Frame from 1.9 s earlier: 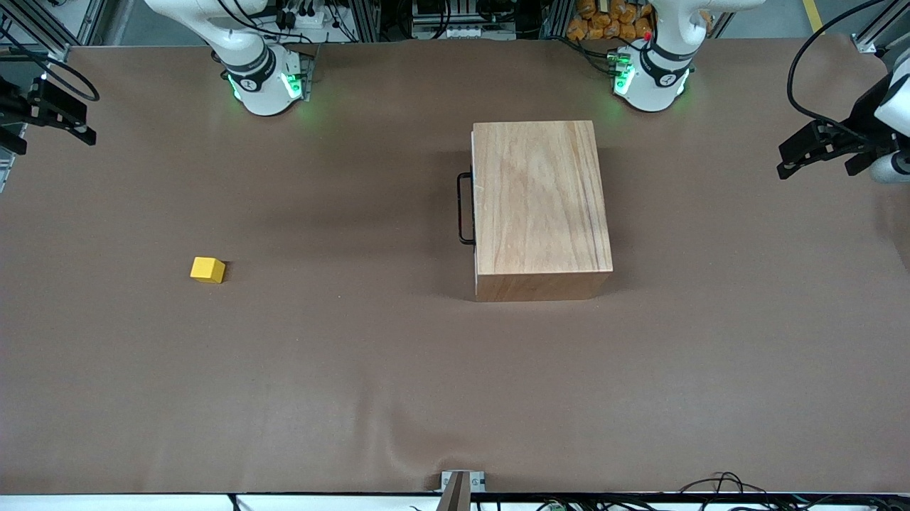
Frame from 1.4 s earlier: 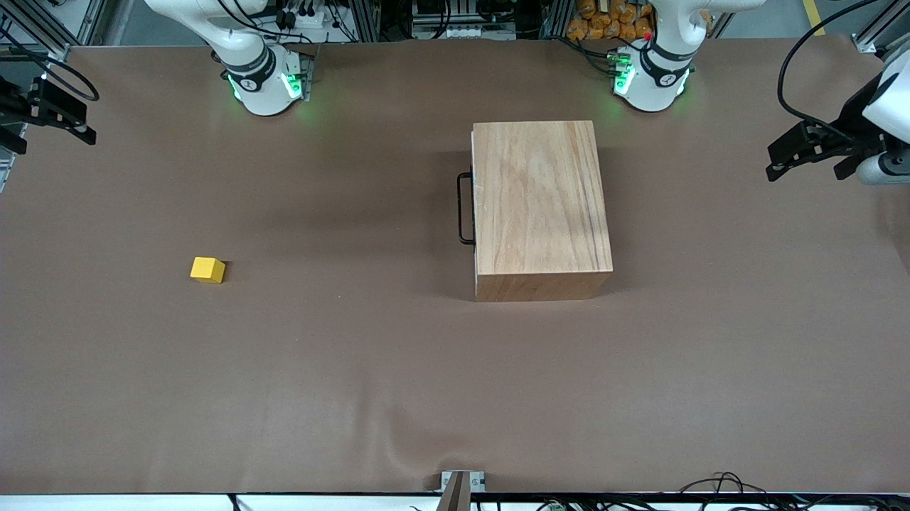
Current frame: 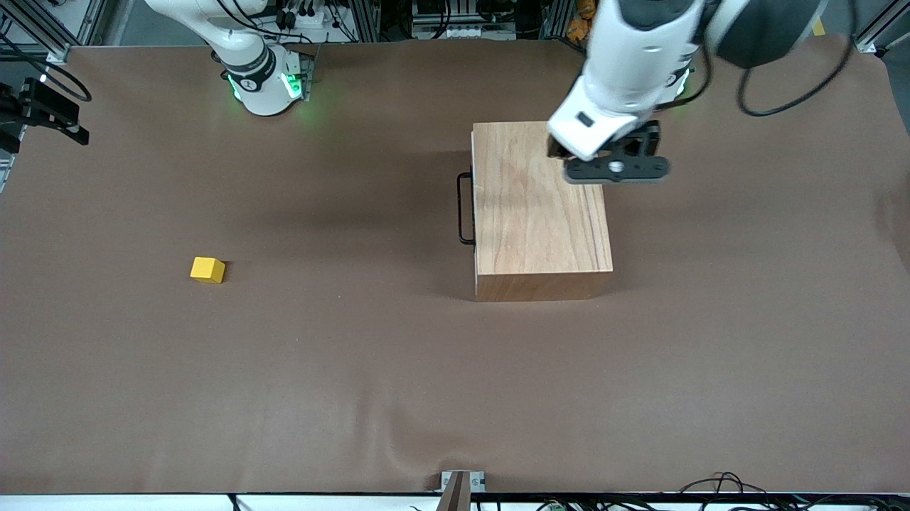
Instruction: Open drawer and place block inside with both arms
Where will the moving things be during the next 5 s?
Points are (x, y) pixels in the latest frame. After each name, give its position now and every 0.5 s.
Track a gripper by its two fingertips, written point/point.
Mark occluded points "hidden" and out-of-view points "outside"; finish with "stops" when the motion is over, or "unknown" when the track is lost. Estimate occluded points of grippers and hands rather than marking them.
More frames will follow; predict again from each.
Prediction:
wooden drawer with black handle: (529, 209) (529, 209) (529, 209) (529, 209) (529, 209) (529, 209) (529, 209) (527, 209) (518, 209) (507, 209) (502, 209)
robot's left gripper: (565, 162)/(621, 161) (482, 180)/(531, 179) (446, 198)/(489, 191) (424, 202)/(464, 193) (425, 205)/(464, 197) (426, 208)/(465, 199) (422, 214)/(460, 206) (422, 215)/(459, 208) (407, 213)/(446, 208) (395, 215)/(434, 212) (389, 218)/(428, 215)

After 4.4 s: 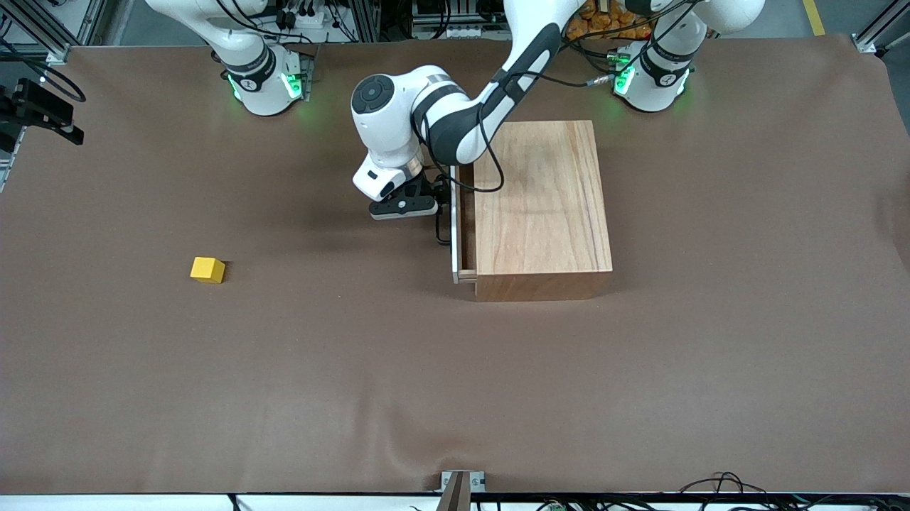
wooden drawer with black handle: (509, 209) (503, 209) (497, 209) (488, 209) (480, 209) (474, 209) (466, 209) stops
robot's left gripper: (398, 214)/(437, 210) (390, 217)/(429, 214) (387, 219)/(426, 217) (378, 215)/(418, 214) (370, 210)/(409, 209) (365, 210)/(405, 208) (356, 209)/(396, 206) (347, 196)/(390, 192) (408, 180)/(459, 169) (556, 164)/(614, 155) (700, 153)/(764, 149)
robot's right gripper: (15, 146)/(80, 139) (15, 146)/(80, 139) (15, 146)/(79, 139) (12, 145)/(77, 139) (11, 145)/(76, 139) (11, 145)/(76, 139) (11, 145)/(76, 139) (12, 146)/(76, 140) (50, 195)/(104, 191) (109, 253)/(155, 251) (164, 271)/(201, 270)

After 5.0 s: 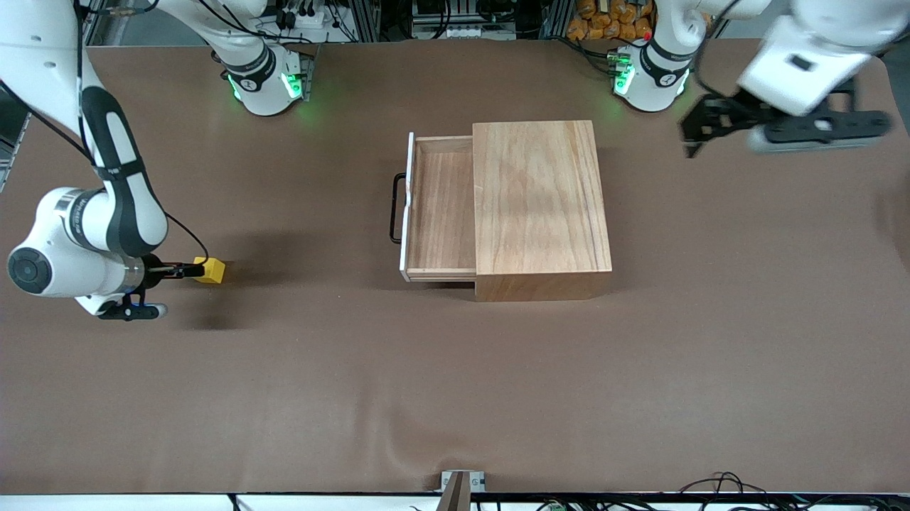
yellow block: (208, 270) (208, 268) (209, 266) (241, 255) (313, 232) (391, 210) (431, 204) hidden (434, 228) stops
robot's left gripper: (686, 153)/(749, 148) (783, 157)/(847, 150) (817, 164)/(885, 160) (799, 169)/(864, 167) (798, 166)/(863, 164) (800, 165)/(865, 162) (819, 163)/(885, 158) (825, 162)/(892, 157) stops
robot's right gripper: (161, 271)/(198, 270) (178, 271)/(212, 272) (196, 270)/(215, 270) (198, 262)/(219, 264) (294, 237)/(319, 238) (380, 207)/(406, 208) (425, 211)/(450, 212) (421, 220)/(451, 222) (390, 217)/(435, 220) (279, 223)/(330, 234) (130, 203)/(180, 221)

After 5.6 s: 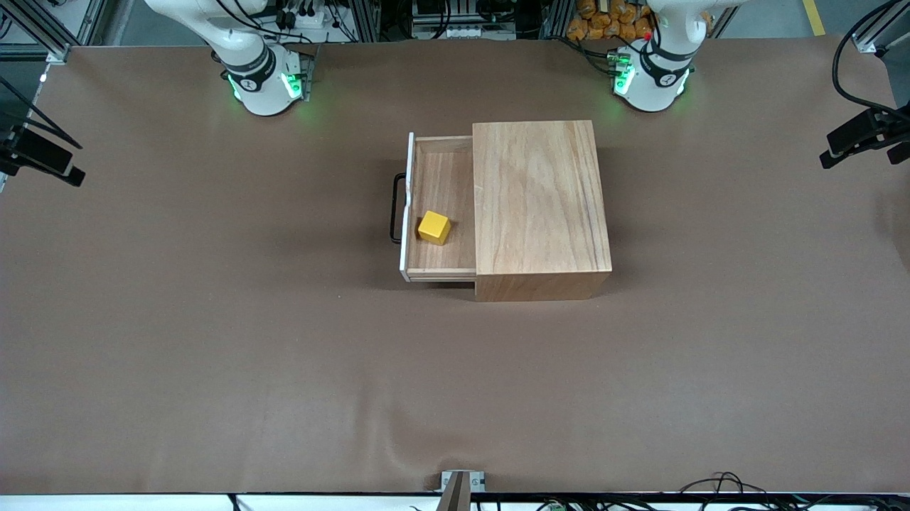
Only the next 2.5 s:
robot's left gripper: (826, 163)/(889, 158) (824, 164)/(887, 159) (820, 163)/(883, 158) (811, 159)/(875, 155) (779, 155)/(839, 156) (784, 157)/(844, 157)
robot's right gripper: (20, 170)/(80, 180) (40, 163)/(97, 171) stops

